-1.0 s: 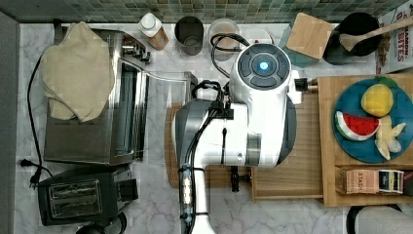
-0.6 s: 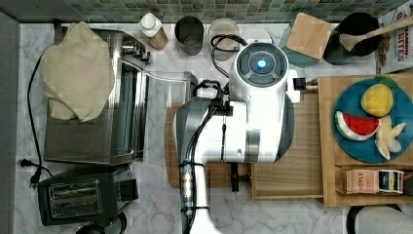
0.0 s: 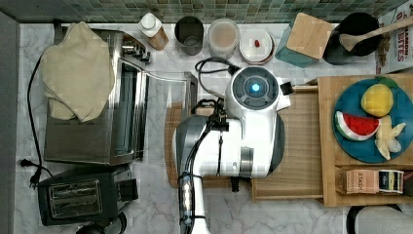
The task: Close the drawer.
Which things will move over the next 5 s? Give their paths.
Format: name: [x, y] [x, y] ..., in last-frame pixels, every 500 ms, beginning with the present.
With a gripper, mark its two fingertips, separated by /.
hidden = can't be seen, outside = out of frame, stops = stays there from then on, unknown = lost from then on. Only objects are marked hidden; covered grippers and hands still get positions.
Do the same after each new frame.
wooden drawer with black handle: [287, 143] [287, 143] [287, 143] [287, 143] [287, 143] [289, 143] [295, 142] [311, 142] [348, 142] [356, 142] [357, 142]
gripper: [242, 117]/[237, 115] [229, 118]/[223, 116] [220, 122]/[214, 121] [220, 127]/[214, 127] [218, 132]/[213, 131] [227, 134]/[222, 134] [234, 135]/[229, 135] [252, 135]/[247, 136] [292, 135]/[287, 134] [301, 133]/[295, 132] [300, 134]/[295, 133]

